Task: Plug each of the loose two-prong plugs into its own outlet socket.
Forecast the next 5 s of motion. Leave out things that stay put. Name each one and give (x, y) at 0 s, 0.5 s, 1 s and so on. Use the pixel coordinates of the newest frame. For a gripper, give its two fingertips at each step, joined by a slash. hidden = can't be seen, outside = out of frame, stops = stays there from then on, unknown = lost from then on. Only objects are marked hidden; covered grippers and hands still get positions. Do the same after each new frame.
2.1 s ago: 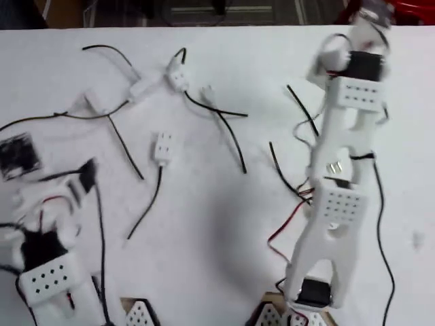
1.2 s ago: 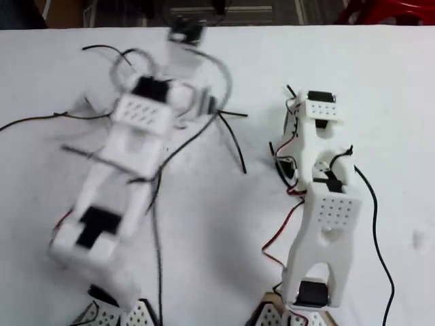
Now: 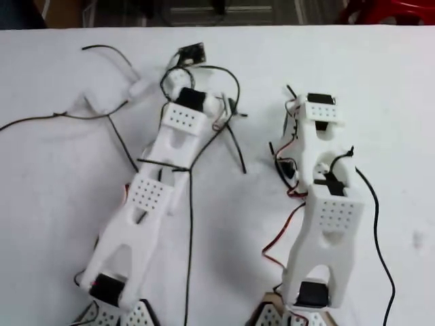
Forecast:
left gripper: (203, 102)/(233, 107) (198, 109)/(207, 112) (207, 107)/(216, 110) (147, 96)/(157, 100) (109, 121)/(120, 126) (71, 146)/(82, 152) (85, 178)/(94, 186) (86, 186)/(96, 195) (85, 183)/(94, 192) (84, 180)/(94, 189) (82, 177)/(93, 186)

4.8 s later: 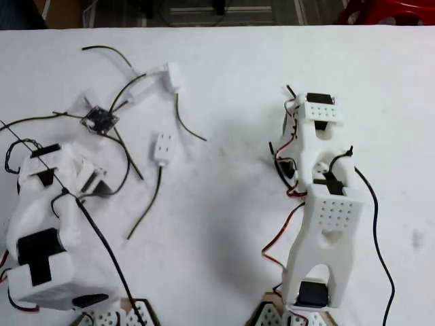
white two-prong plug with black wire: hidden hidden hidden hidden hidden (103, 132) (107, 127) (133, 125) (143, 131) hidden hidden
left gripper: (83, 178)/(93, 187) (82, 176)/(92, 185) (81, 173)/(91, 182) (79, 166)/(89, 175) (87, 147)/(99, 152) (97, 124)/(111, 126) (100, 119)/(116, 119) (126, 114)/(145, 115) (139, 120)/(154, 122) stops
right gripper: (302, 181)/(326, 183) (302, 181)/(326, 183) (301, 181)/(326, 183) (301, 181)/(325, 183) (300, 181)/(325, 183) (300, 181)/(325, 183) (296, 177)/(318, 178) (284, 164)/(298, 164) (262, 112)/(273, 108) (189, 201)/(197, 190) (151, 162)/(159, 152)

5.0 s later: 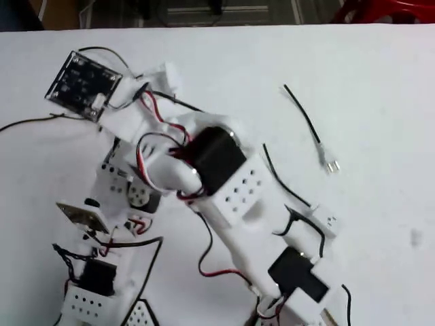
white two-prong plug with black wire: hidden (143, 124) (146, 127) (152, 133) (156, 138) hidden (130, 119) hidden hidden hidden hidden
left gripper: (139, 120)/(154, 122) (136, 122)/(154, 122) (138, 125)/(157, 125) (144, 128)/(163, 130) (146, 130)/(166, 133) (135, 125)/(153, 126) (123, 120)/(137, 119) (120, 120)/(133, 121) (117, 119)/(129, 122) (121, 122)/(133, 124) (130, 128)/(141, 125)
right gripper: (151, 162)/(159, 152) (187, 134)/(195, 125) (192, 127)/(200, 118) (175, 134)/(183, 125) (161, 140)/(170, 131) (177, 140)/(186, 132) (239, 145)/(248, 137) (264, 169)/(274, 164) (288, 193)/(299, 191) (298, 202)/(309, 202) (298, 202)/(309, 202)

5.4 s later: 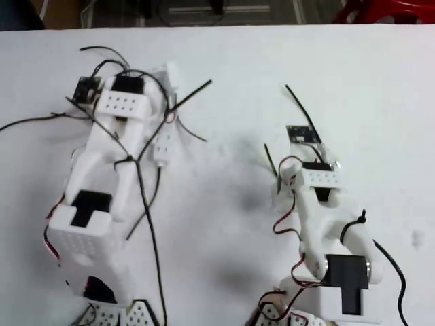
white outlet socket with black wire: (162, 148) (162, 148) (162, 148) (159, 143) (150, 156) (141, 157) (136, 156) hidden hidden hidden hidden
left gripper: (137, 133)/(148, 126) (145, 136)/(156, 128) (148, 137)/(158, 130) (150, 139)/(160, 131) (143, 141)/(154, 133) (129, 150)/(141, 144) (126, 153)/(145, 152) (121, 147)/(181, 144) (107, 149)/(150, 190) (112, 155)/(137, 177) (107, 135)/(122, 146)

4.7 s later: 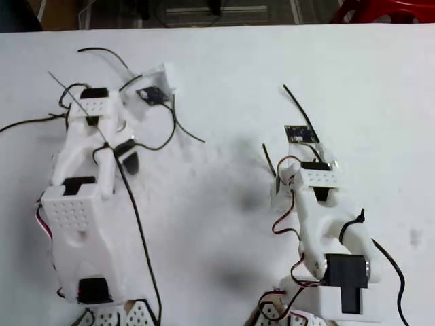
white outlet socket with black wire: hidden hidden hidden hidden hidden (326, 221) (326, 220) (326, 219) (322, 228) (310, 238) (297, 249)
left gripper: (114, 157)/(133, 172) (102, 120)/(114, 129) (104, 91)/(117, 101) (108, 84)/(134, 97) (87, 72)/(146, 83) (95, 95)/(169, 107) (119, 128)/(189, 138) (144, 162)/(206, 167) stops
right gripper: (297, 202)/(309, 202) (297, 202)/(309, 202) (297, 202)/(309, 202) (297, 202)/(309, 202) (297, 202)/(309, 202) (297, 197)/(313, 196) (309, 206)/(328, 199) (325, 219)/(344, 204) (322, 232)/(343, 208) (317, 237)/(334, 211) (313, 242)/(326, 214)

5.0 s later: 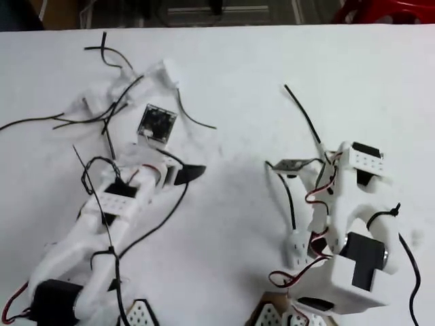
white outlet socket with black wire: (297, 249) (296, 249) (296, 249) (293, 241) (284, 218) (261, 161) (261, 154) (261, 148) (261, 144) stops
right gripper: (313, 242)/(326, 214) (306, 233)/(320, 215) (299, 224)/(313, 216) (294, 216)/(307, 212) (285, 202)/(297, 198) (270, 165)/(290, 159) (294, 150)/(326, 149) (318, 135)/(361, 139) (333, 131)/(384, 139) (334, 146)/(387, 152) (332, 145)/(364, 150)

